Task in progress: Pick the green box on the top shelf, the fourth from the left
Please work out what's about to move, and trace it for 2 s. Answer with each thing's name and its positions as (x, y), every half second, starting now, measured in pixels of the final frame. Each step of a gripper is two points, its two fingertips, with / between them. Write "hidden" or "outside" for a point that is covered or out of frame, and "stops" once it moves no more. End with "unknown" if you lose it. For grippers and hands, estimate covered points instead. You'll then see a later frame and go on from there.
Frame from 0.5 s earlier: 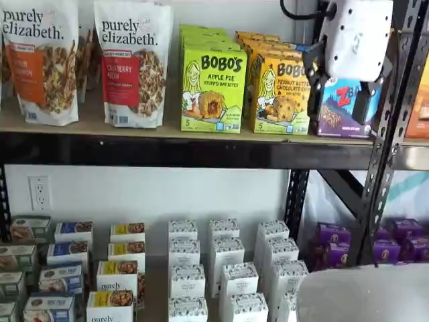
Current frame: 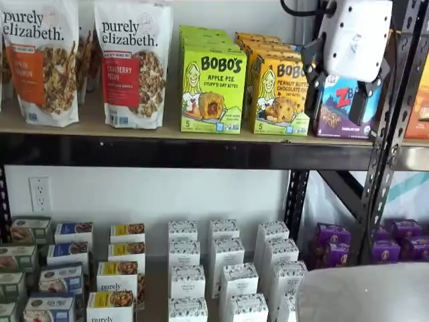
white gripper with black fingers: (309, 116)/(355, 123) (299, 103)/(345, 111) (283, 91)/(327, 99) (263, 80)/(307, 90) (252, 73)/(296, 84)

